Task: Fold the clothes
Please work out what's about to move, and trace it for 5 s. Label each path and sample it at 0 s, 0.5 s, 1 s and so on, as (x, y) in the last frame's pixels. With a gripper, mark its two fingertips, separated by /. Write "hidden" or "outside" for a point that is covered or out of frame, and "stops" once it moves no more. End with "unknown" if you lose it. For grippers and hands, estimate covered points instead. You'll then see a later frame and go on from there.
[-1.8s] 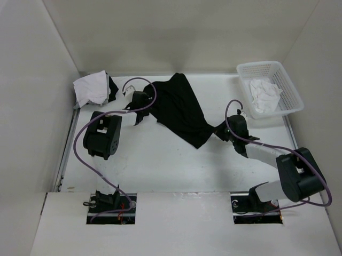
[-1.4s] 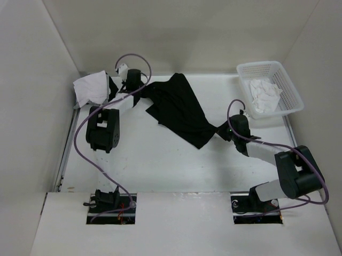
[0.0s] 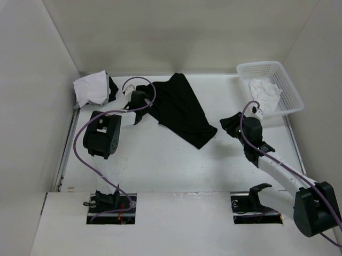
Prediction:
black tank top: (180, 110) (180, 110) (178, 111) (173, 116) (169, 119) (169, 119) (169, 119) (169, 121) (168, 126) (162, 137) (157, 137)
robot's left gripper: (144, 109)/(147, 107) (146, 110)/(150, 109) (147, 112)/(148, 111) (147, 133)/(148, 133) (150, 139)/(151, 139) (150, 141)/(151, 140) (150, 140)/(151, 139) (147, 137)/(148, 136) (134, 106)/(135, 105) (79, 79)/(80, 78) (101, 66)/(102, 65)
robot's right gripper: (221, 120)/(224, 123) (219, 121)/(222, 124) (215, 132)/(218, 134) (200, 150)/(206, 151) (198, 144)/(204, 144) (199, 144)/(204, 143) (204, 144)/(204, 144) (212, 139)/(212, 139) (236, 114)/(236, 114) (256, 80)/(256, 80) (249, 58)/(249, 58)

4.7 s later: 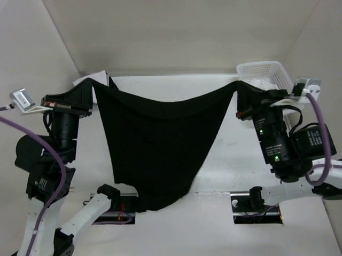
black tank top: (159, 142) (155, 132) (150, 122) (175, 103) (172, 66) (171, 76) (172, 121) (172, 143) (169, 124) (175, 115) (165, 54)
robot's left gripper: (89, 77)/(90, 76) (111, 64)/(112, 63) (54, 70)/(55, 70) (109, 51)/(110, 50) (115, 24)/(116, 23) (106, 42)/(107, 41) (123, 133)/(124, 132) (108, 147)/(109, 146) (82, 68)/(83, 68) (123, 62)/(124, 61) (107, 15)/(108, 14)
robot's right gripper: (240, 78)/(240, 78) (248, 56)/(248, 56) (260, 64)/(260, 64) (230, 23)/(230, 23) (214, 17)/(214, 17) (230, 34)/(230, 34) (210, 154)/(210, 154) (217, 186)/(217, 186) (266, 87)/(266, 87) (218, 48)/(218, 48) (214, 15)/(214, 15)

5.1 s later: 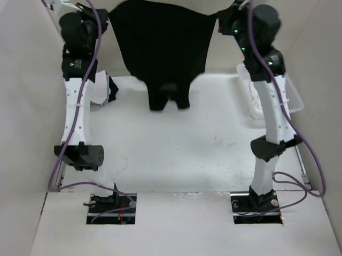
black tank top: (164, 47) (171, 71) (168, 132) (165, 146) (164, 136) (165, 124) (167, 116) stops
robot's left gripper: (104, 11)/(105, 10) (104, 54)/(106, 53) (110, 144)/(111, 144) (112, 132)/(113, 131) (119, 106)/(120, 105) (124, 86)/(125, 85) (123, 88)/(126, 85) (128, 106)/(134, 101) (120, 138)/(125, 133) (123, 133)/(125, 130) (125, 130)/(126, 129)
robot's right gripper: (218, 11)/(218, 11) (229, 64)/(229, 64) (211, 184)/(211, 184) (217, 165)/(217, 165) (211, 115)/(211, 115) (210, 99)/(210, 99) (212, 94)/(212, 94) (217, 104)/(219, 105) (208, 141)/(213, 143) (204, 138)/(208, 140) (204, 138)/(207, 140)

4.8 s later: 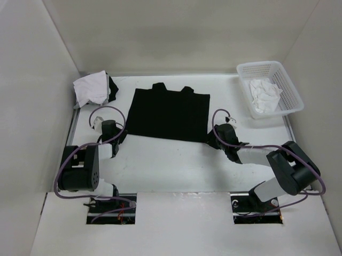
black tank top: (168, 114) (168, 115) (164, 129) (153, 167) (172, 159) (173, 131) (173, 134) (174, 138) stops
robot's left gripper: (124, 132)/(125, 131) (125, 130)/(126, 129) (109, 114)/(110, 113) (89, 121)/(90, 121) (125, 126)/(126, 125) (129, 102)/(129, 101) (125, 122)/(125, 121) (125, 141)/(126, 140) (121, 144)/(124, 139) (162, 140)/(167, 137) (168, 139)/(173, 136)
robot's right gripper: (204, 138)/(207, 140) (205, 140)/(205, 140) (213, 132)/(213, 132) (226, 150)/(226, 150) (223, 138)/(223, 138) (215, 105)/(215, 105) (219, 123)/(219, 123) (219, 145)/(219, 145) (217, 141)/(223, 145) (213, 137)/(217, 140) (212, 141)/(212, 141)

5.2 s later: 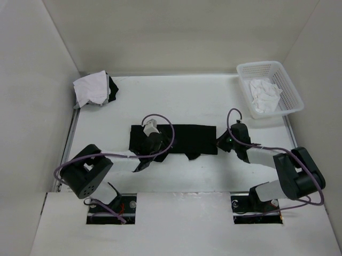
black tank top: (173, 140) (182, 144) (171, 142) (165, 141) (162, 141) (162, 141) (162, 141) (164, 140) (168, 134) (161, 96) (104, 83)
robot's left gripper: (171, 142)/(176, 140) (182, 149)/(187, 148) (154, 132)/(157, 129) (129, 136)/(132, 132) (131, 140)/(134, 136) (147, 143)/(151, 140) (133, 142)/(139, 136) (140, 154)/(147, 146) (151, 133)/(152, 131) (156, 82)/(157, 81) (82, 88)/(83, 81)
robot's right gripper: (213, 142)/(213, 142) (222, 140)/(222, 140) (192, 127)/(192, 127) (151, 128)/(151, 128) (150, 134)/(154, 134) (171, 132)/(171, 132) (171, 130)/(176, 131) (177, 128)/(185, 128) (183, 134)/(192, 133) (197, 128)/(205, 129) (194, 128)/(203, 129)

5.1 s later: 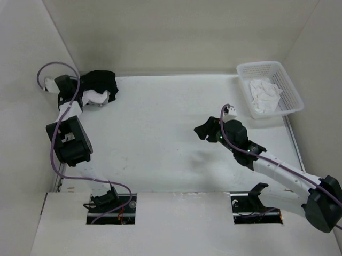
robot's left gripper: (82, 88)/(83, 81) (106, 100)/(107, 92) (183, 136)/(191, 135) (180, 150)/(188, 149) (178, 147)/(185, 145) (173, 137)/(179, 135) (171, 138)/(176, 135) (172, 138)/(177, 135) (172, 136)/(177, 134) (169, 138)/(174, 135) (169, 137)/(174, 134)
robot's right gripper: (194, 128)/(203, 129) (199, 128)/(199, 128) (247, 85)/(252, 88) (262, 85)/(269, 89) (258, 88)/(263, 90) (258, 91)/(258, 91) (257, 93)/(257, 93) (277, 60)/(277, 60) (279, 97)/(286, 103) (273, 97)/(278, 101) (274, 94)/(274, 94)

